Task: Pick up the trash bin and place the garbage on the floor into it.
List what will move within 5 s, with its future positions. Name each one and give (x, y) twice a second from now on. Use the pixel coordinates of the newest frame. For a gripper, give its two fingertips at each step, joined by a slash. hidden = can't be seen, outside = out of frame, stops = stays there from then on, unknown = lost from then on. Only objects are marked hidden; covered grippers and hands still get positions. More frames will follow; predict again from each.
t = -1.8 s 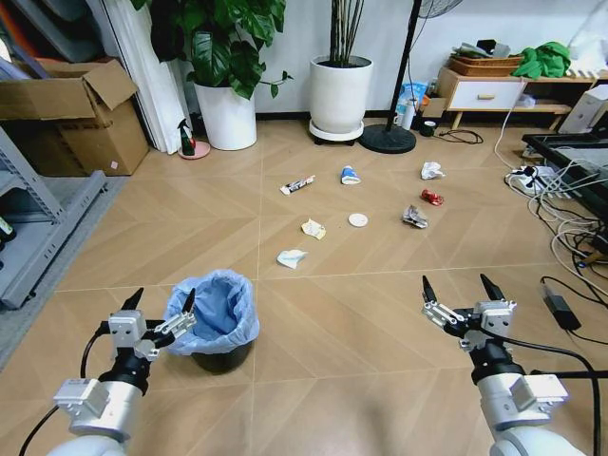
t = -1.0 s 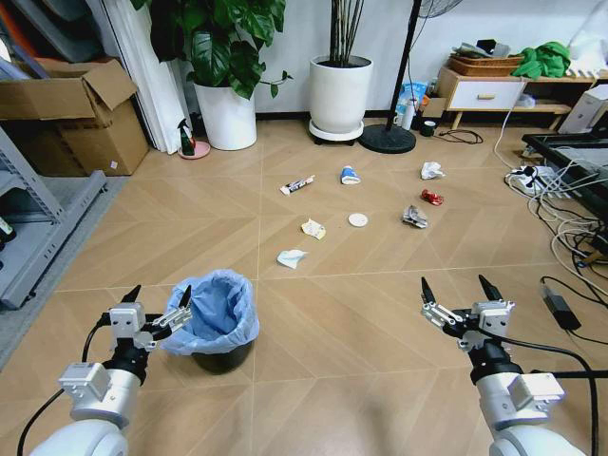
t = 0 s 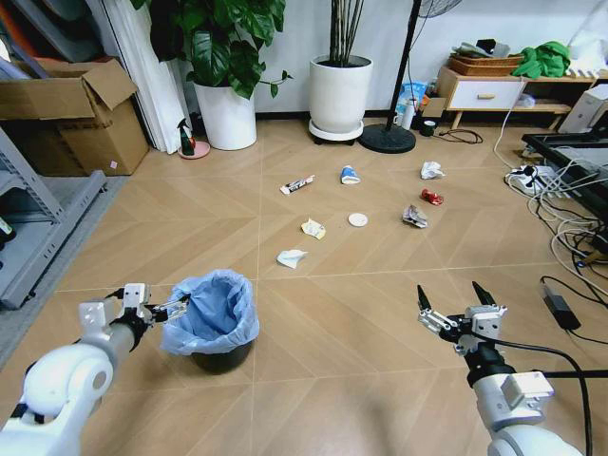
trash bin with blue liner: (212, 319) (212, 319) (212, 319) (212, 319) (211, 320) (211, 321) (211, 315) (205, 290) (190, 299) (182, 305) (188, 306)
robot's left gripper: (153, 298)/(188, 297) (160, 291)/(192, 290) (157, 300)/(188, 300) (163, 304)/(193, 305) (174, 306)/(190, 308) (185, 311)/(185, 311) (182, 304)/(182, 304) (170, 284)/(170, 284) (153, 297)/(154, 297) (142, 302)/(142, 302) (149, 301)/(150, 301)
robot's right gripper: (469, 283)/(422, 288) (468, 287)/(421, 291) (468, 287)/(422, 291) (470, 288)/(424, 292) (471, 289)/(425, 292) (472, 289)/(426, 292) (479, 283)/(432, 285) (481, 278)/(434, 279) (484, 276)/(436, 276) (485, 267)/(438, 268) (482, 269)/(435, 270)

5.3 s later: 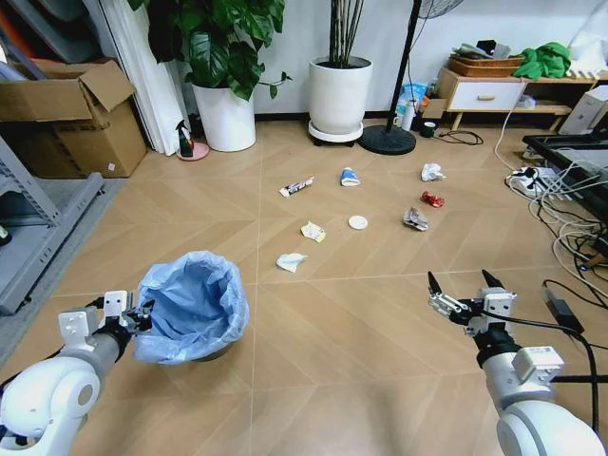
trash bin with blue liner: (192, 308) (190, 305) (195, 305) (193, 305) (191, 304) (189, 303) (191, 301) (185, 300) (181, 300) stops
pale blue tissue: (292, 261) (292, 276) (293, 294) (293, 316) (293, 334) (293, 353) stops
yellow and white wrapper: (313, 232) (315, 244) (317, 257) (319, 276) (321, 289) (322, 302) stops
black and white toothpaste tube: (297, 187) (298, 196) (298, 204) (299, 217) (299, 226) (299, 235) stops
robot's left gripper: (152, 302)/(152, 302) (150, 302)/(150, 302) (155, 302)/(155, 301) (153, 301)/(154, 301) (152, 301)/(152, 301) (152, 302)/(152, 302) (151, 297)/(151, 297) (147, 298)/(147, 298) (139, 298)/(139, 298) stops
robot's right gripper: (480, 270)/(434, 273) (477, 273)/(430, 276) (477, 274)/(430, 277) (475, 274)/(429, 277) (473, 275)/(428, 278) (467, 277)/(423, 281) (434, 273)/(399, 285) (382, 285)/(358, 304) (326, 310)/(311, 334) (291, 329)/(279, 355) (295, 338)/(283, 364)

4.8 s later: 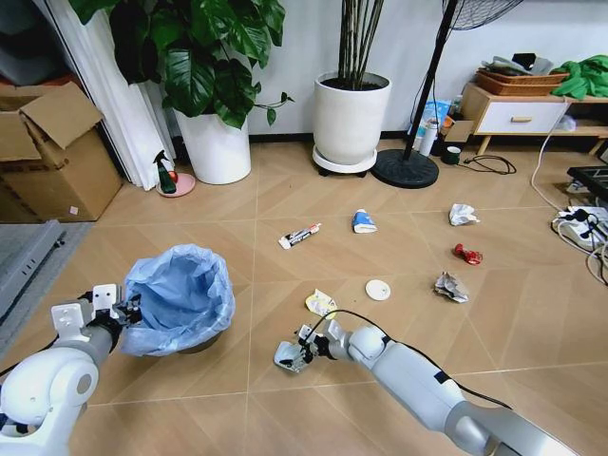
trash bin with blue liner: (179, 300) (181, 300) (181, 300) (183, 301) (186, 303) (193, 305) (207, 300) (212, 296) (211, 296) (207, 298) (206, 300)
pale blue tissue: (293, 356) (293, 356) (293, 352) (293, 335) (290, 286) (249, 240) (206, 250) (198, 271) hidden (224, 322) (225, 321)
robot's left gripper: (139, 298)/(139, 298) (141, 298)/(141, 298) (141, 298)/(142, 298) (143, 298)/(143, 298) (148, 300)/(148, 300) (157, 301)/(157, 301) (174, 291)/(174, 291) (178, 288)/(178, 288) (176, 288)/(176, 288) (174, 290)/(174, 290) (171, 292)/(171, 292)
robot's right gripper: (293, 335)/(281, 361) (297, 341)/(286, 364) (295, 348)/(290, 358) (293, 346)/(293, 346) (293, 290)/(293, 290) (253, 230)/(253, 230) (197, 258)/(197, 258) (203, 272)/(197, 280) (212, 267)/(192, 291) (219, 245)/(194, 270) (296, 220)/(271, 236)

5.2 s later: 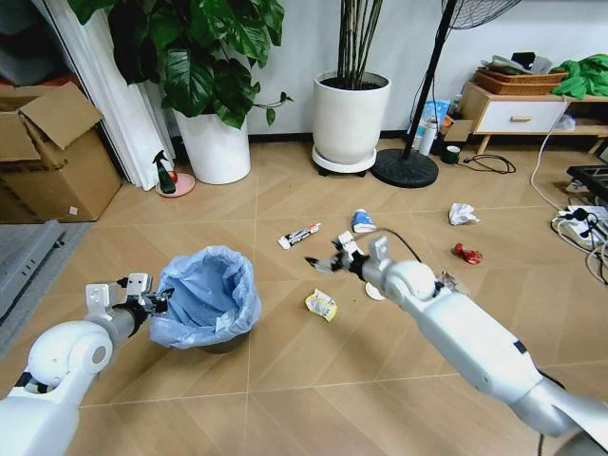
yellow and white wrapper: (322, 305) (322, 305) (322, 305) (322, 305) (322, 305) (322, 304) (324, 304) (292, 274) (260, 244) (230, 230) (208, 278)
robot's left gripper: (172, 291)/(172, 291) (176, 294)/(176, 294) (177, 296)/(178, 296) stops
robot's right gripper: (329, 241)/(306, 256) (338, 282)/(317, 295) (340, 295)/(320, 306) (337, 298)/(316, 308) (336, 302)/(316, 311) (330, 304)/(320, 309) (326, 308)/(326, 308) (324, 280)/(324, 280) (292, 234)/(291, 234) (224, 238)/(224, 238) (217, 286)/(216, 286)

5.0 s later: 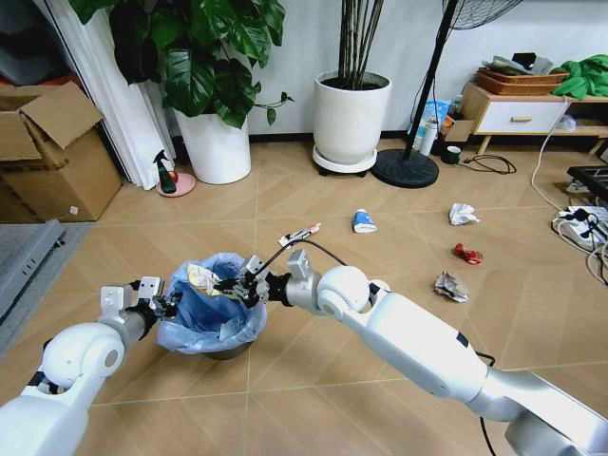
yellow and white wrapper: (206, 281) (224, 314) (229, 320) (232, 322) (230, 323) stops
black and white toothpaste tube: (299, 237) (299, 237) (299, 237) (299, 237) (299, 237) (300, 238) (301, 246) (301, 262) (301, 281) (302, 300) (302, 316)
robot's right gripper: (217, 286)/(216, 286) (219, 279)/(206, 296) (265, 215)/(237, 235) (358, 227)/(330, 241) (417, 257)/(383, 266) (418, 270)/(384, 277) (418, 269)/(383, 276) (417, 270)/(383, 277) (416, 271)/(382, 278) stops

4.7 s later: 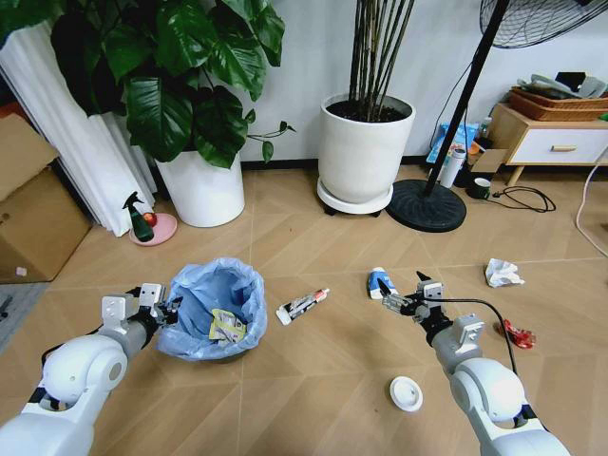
black and white toothpaste tube: (302, 306) (303, 321) (303, 335) (303, 335) (303, 335) (303, 335) (302, 334) (298, 331) (294, 327) (294, 325) (299, 314)
robot's right gripper: (414, 273)/(381, 280) (410, 275)/(377, 283) (408, 273)/(378, 284) (378, 278)/(358, 296) (338, 294)/(328, 318) (314, 310)/(306, 335) (318, 313)/(308, 336) (315, 316)/(305, 338) (311, 328)/(307, 336) (310, 333)/(310, 333) (312, 321)/(312, 321)

